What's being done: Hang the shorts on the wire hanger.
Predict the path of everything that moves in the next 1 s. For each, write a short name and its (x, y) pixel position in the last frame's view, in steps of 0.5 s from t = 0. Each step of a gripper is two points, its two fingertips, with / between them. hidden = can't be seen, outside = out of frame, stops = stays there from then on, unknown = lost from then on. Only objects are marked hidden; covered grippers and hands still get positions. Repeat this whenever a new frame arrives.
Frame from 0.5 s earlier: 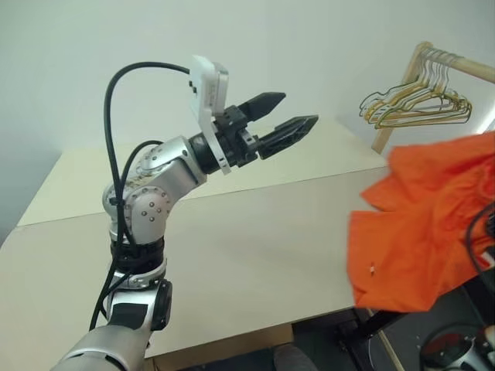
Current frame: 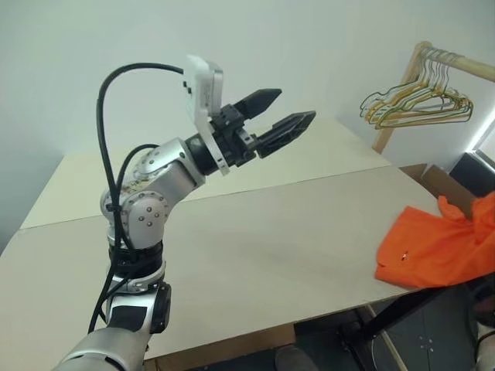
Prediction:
left gripper: (282, 90)/(316, 112) (278, 94)/(311, 114) (258, 96)/(291, 120)

